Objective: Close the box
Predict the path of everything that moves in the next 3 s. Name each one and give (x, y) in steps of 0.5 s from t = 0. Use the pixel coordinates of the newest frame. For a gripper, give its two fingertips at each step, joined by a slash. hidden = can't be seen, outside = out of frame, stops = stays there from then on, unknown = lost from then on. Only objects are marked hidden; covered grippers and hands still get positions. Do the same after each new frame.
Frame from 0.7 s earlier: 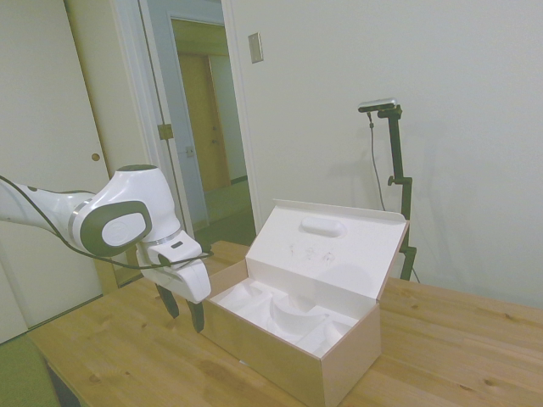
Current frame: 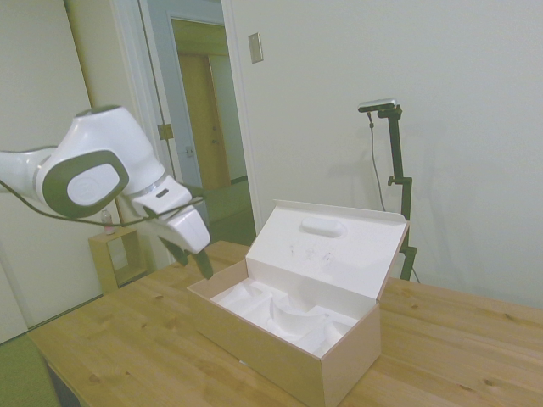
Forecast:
gripper: (209, 276)/(187, 264) (280, 229)/(254, 219) (319, 182)/(292, 178) (346, 162)/(319, 160) (370, 185)/(343, 182) (368, 220)/(342, 214) (336, 208)/(312, 197)

